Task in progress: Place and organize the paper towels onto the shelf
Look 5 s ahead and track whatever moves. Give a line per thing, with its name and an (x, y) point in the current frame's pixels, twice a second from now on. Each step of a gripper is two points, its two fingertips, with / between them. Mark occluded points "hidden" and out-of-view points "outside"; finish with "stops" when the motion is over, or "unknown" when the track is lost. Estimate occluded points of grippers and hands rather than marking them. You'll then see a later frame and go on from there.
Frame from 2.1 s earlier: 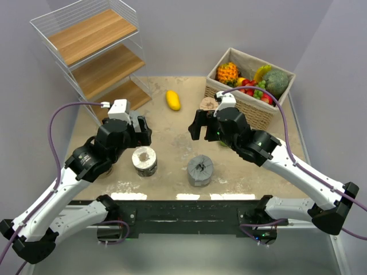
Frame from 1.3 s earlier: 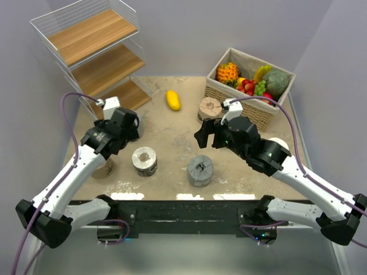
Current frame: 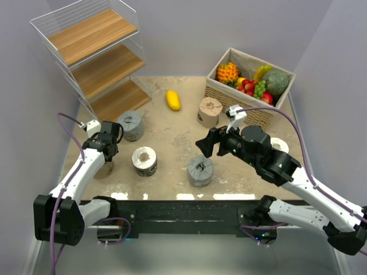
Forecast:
brown-wrapped paper roll with cartoon figure: (100, 164) (107, 158) (117, 141) (114, 114) (100, 64) (78, 33) (72, 28) (66, 27) (64, 24) stops
robot's left gripper: (98, 158)/(107, 153) (107, 155)/(114, 151) (117, 137)/(124, 136) (113, 111)/(121, 112) (105, 54)/(115, 54) (96, 29)/(106, 29) (81, 28)/(91, 28) (70, 25)/(85, 24) (61, 17)/(85, 16) (78, 27)/(103, 27) (132, 111)/(148, 114)
robot's right gripper: (197, 142)/(213, 135) (196, 141)/(213, 134) (193, 136)/(210, 129) (191, 135)/(209, 128) (193, 132)/(210, 126) (196, 131)/(213, 124) (199, 130)/(216, 124) (199, 127)/(217, 121) (200, 125)/(219, 119) (197, 121)/(218, 116) (204, 110)/(223, 109)

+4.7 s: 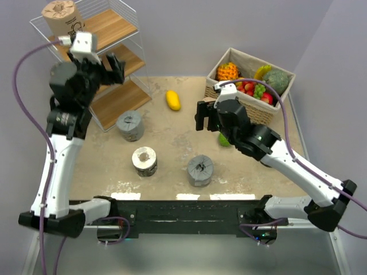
brown-wrapped paper roll with black sheep print: (209, 112) (209, 112) (209, 112) (209, 112) (209, 112) (201, 116) (182, 126) (172, 132) stops
robot's left gripper: (102, 58)/(124, 61) (139, 129)/(154, 132) (138, 128)/(154, 132) (139, 128)/(155, 132) (138, 128)/(154, 132) (138, 127)/(154, 131) (135, 127)/(151, 131) (144, 119)/(160, 125) (170, 124)/(182, 133) (171, 125)/(183, 134) (172, 129)/(182, 137)
robot's right gripper: (197, 116)/(218, 112) (209, 106)/(225, 107) (212, 106)/(226, 110) (211, 105)/(223, 110) (211, 107)/(222, 111) (209, 108)/(217, 111) (177, 124)/(185, 124) (179, 117)/(196, 115) (212, 123)/(233, 123) (216, 123)/(237, 122) (217, 123)/(239, 122)

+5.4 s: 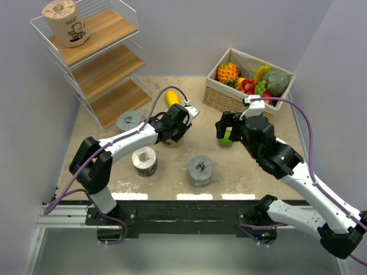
brown-wrapped paper roll with black sheep print: (172, 132) hidden hidden (108, 30) (111, 20) (103, 18) (99, 18) (98, 16) stops
robot's left gripper: (173, 130)/(179, 135) (165, 117)/(170, 121) (148, 75)/(155, 79) (121, 35)/(130, 38) (121, 22)/(130, 26) (111, 19)/(119, 23) (105, 11)/(121, 19) (102, 1)/(120, 9) (111, 16)/(129, 24) (131, 67)/(150, 75) (125, 111)/(143, 115)
robot's right gripper: (217, 123)/(238, 122) (215, 122)/(236, 121) (215, 116)/(237, 114) (219, 115)/(241, 113) (219, 112)/(241, 110) (220, 110)/(242, 108) (218, 108)/(241, 106) (217, 107)/(240, 105) (215, 108)/(236, 105) (211, 120)/(231, 117) (215, 128)/(235, 125)

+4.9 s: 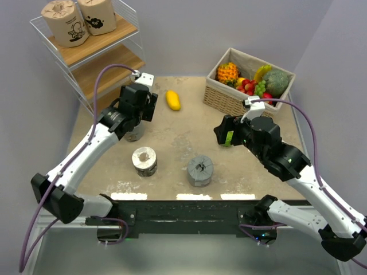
gray-wrapped paper roll: (131, 125) (131, 125) (131, 125) (131, 125) (131, 125) (134, 117) (137, 97) (130, 71) (123, 63) (110, 69) (100, 72)
robot's left gripper: (129, 105)/(147, 109) (125, 117)/(141, 120) (132, 121)/(146, 124) (131, 122)/(143, 125) (132, 122)/(140, 124) (131, 125)/(137, 127) (140, 99)/(146, 102) (137, 70)/(143, 74) (129, 61)/(135, 65) (117, 67)/(123, 71) (107, 68)/(114, 72)
robot's right gripper: (215, 128)/(235, 125) (217, 128)/(236, 125) (215, 128)/(235, 125) (214, 129)/(233, 125) (215, 128)/(235, 125) (217, 125)/(236, 122) (217, 121)/(237, 118) (217, 119)/(237, 116) (219, 118)/(239, 115) (222, 118)/(242, 115) (224, 118)/(245, 115)

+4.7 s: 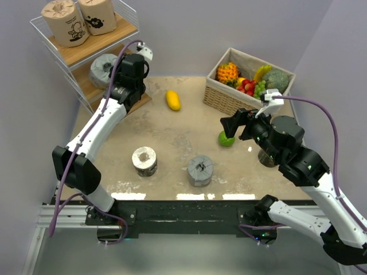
gray-wrapped paper roll: (106, 71) (97, 73) (92, 74) (91, 73) (89, 71) stops
robot's left gripper: (112, 69)/(118, 72) (101, 65)/(111, 70) (99, 62)/(111, 68) (104, 75)/(111, 79) (100, 76)/(107, 80) (105, 70)/(113, 74) (151, 80)/(165, 88) (192, 136)/(201, 148) (208, 164)/(216, 177) (203, 170)/(209, 181) (202, 170)/(206, 178)
robot's right gripper: (222, 118)/(243, 115) (226, 118)/(246, 115) (226, 118)/(247, 115) (225, 119)/(246, 116) (223, 119)/(244, 116) (222, 120)/(243, 116) (225, 123)/(246, 120) (240, 119)/(263, 119) (260, 114)/(283, 118) stops

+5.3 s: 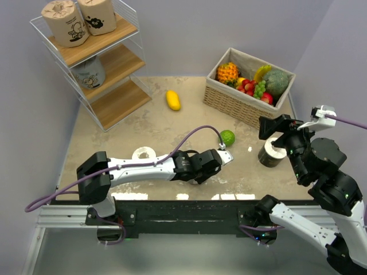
gray-wrapped paper roll: (197, 168) (186, 142) (149, 87) (130, 67) (128, 61) (128, 59) (127, 57) (124, 57) (119, 58) stops
robot's left gripper: (201, 169)/(205, 175) (188, 143)/(192, 148) (153, 89)/(159, 93) (137, 68)/(142, 71) (135, 61)/(140, 64) (134, 56)/(139, 60) (133, 54)/(138, 58) (125, 49)/(132, 55) (119, 49)/(129, 57) (124, 52)/(135, 60) (129, 58)/(136, 63)
robot's right gripper: (261, 116)/(283, 120) (251, 122)/(273, 124) (249, 124)/(270, 125) (246, 122)/(266, 123) (242, 120)/(262, 121) (244, 118)/(264, 119) (242, 118)/(263, 119) (241, 118)/(262, 119) (241, 117)/(261, 118) (235, 119)/(255, 119) (233, 120)/(253, 119)

